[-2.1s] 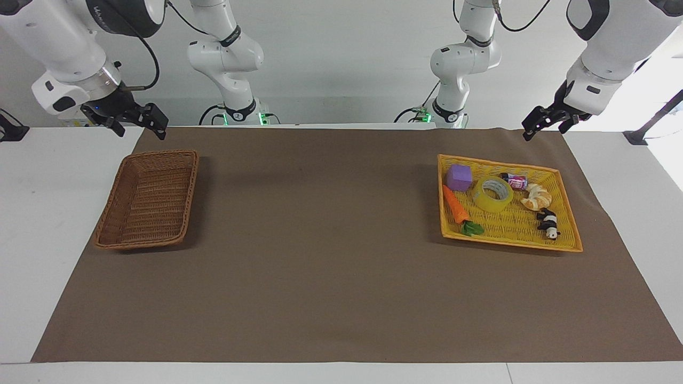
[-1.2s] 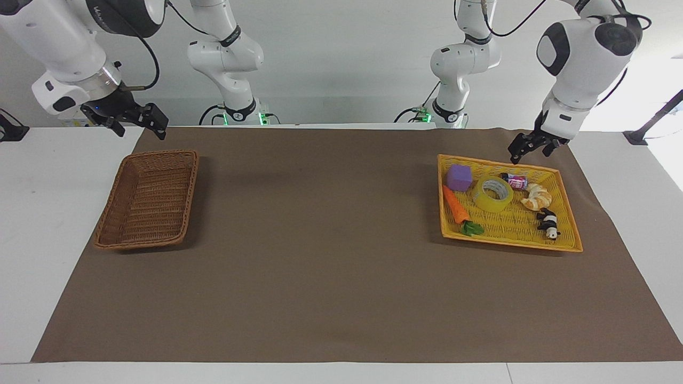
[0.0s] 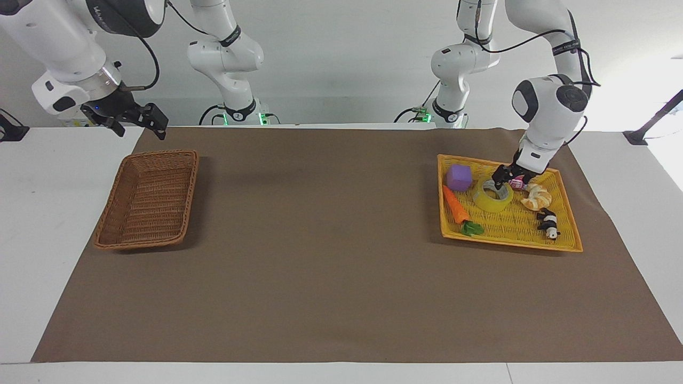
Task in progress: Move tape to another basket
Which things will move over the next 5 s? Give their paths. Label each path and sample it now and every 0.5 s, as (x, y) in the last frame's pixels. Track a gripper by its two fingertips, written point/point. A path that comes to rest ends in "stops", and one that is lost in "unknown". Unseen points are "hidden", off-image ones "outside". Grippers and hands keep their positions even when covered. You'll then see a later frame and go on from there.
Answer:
yellow tape roll: (492, 194) (492, 194) (492, 194) (492, 194) (464, 179) (370, 149) (345, 145) (348, 149) stops
robot's left gripper: (498, 189)/(524, 183) (498, 195)/(522, 191) (495, 201)/(513, 199) (503, 199)/(509, 198) (479, 184)/(485, 184) (370, 156)/(377, 158) (351, 154)/(357, 155) (354, 157)/(360, 159) stops
robot's right gripper: (124, 133)/(162, 136) (124, 133)/(162, 136) (124, 133)/(162, 136) (124, 133)/(162, 136) (124, 133)/(162, 136) (124, 133)/(162, 136) (124, 133)/(162, 136) (146, 136)/(184, 134) (229, 156)/(258, 142) (318, 169)/(337, 156) (331, 162)/(348, 151)

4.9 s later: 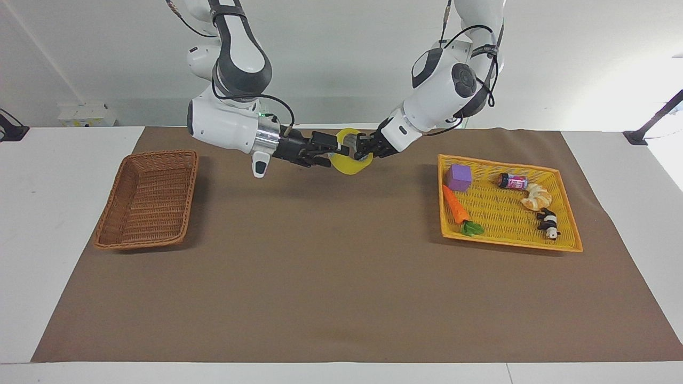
yellow tape roll: (350, 151) (350, 151) (350, 151) (350, 151) (348, 152) (335, 155) (265, 163) (183, 158) (164, 171) (164, 178) (165, 180)
robot's left gripper: (356, 159)/(362, 160) (356, 159)/(362, 160) (356, 159)/(362, 160) (356, 159)/(362, 160) (355, 158)/(361, 159) (358, 154)/(377, 158) (442, 172)/(467, 169) (529, 174)/(555, 167) (544, 172)/(568, 164) (545, 167)/(573, 159) (541, 157)/(573, 151)
robot's right gripper: (331, 163)/(348, 152) (332, 157)/(349, 145) (333, 156)/(347, 144) (337, 153)/(347, 144) (335, 152)/(345, 143) (329, 155)/(339, 145) (264, 166)/(272, 156) (160, 154)/(167, 143) (151, 175)/(157, 164) (151, 180)/(156, 169) (153, 183)/(159, 172)

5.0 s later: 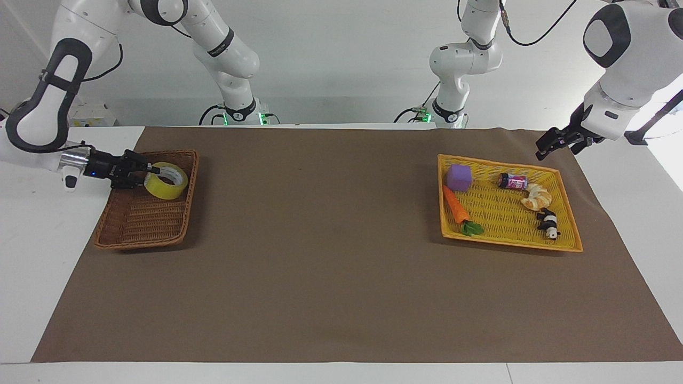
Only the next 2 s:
robot's right gripper: (154, 183)/(159, 172) (145, 190)/(156, 172) (116, 182)/(141, 163) (121, 151)/(157, 143) (114, 128)/(152, 127)

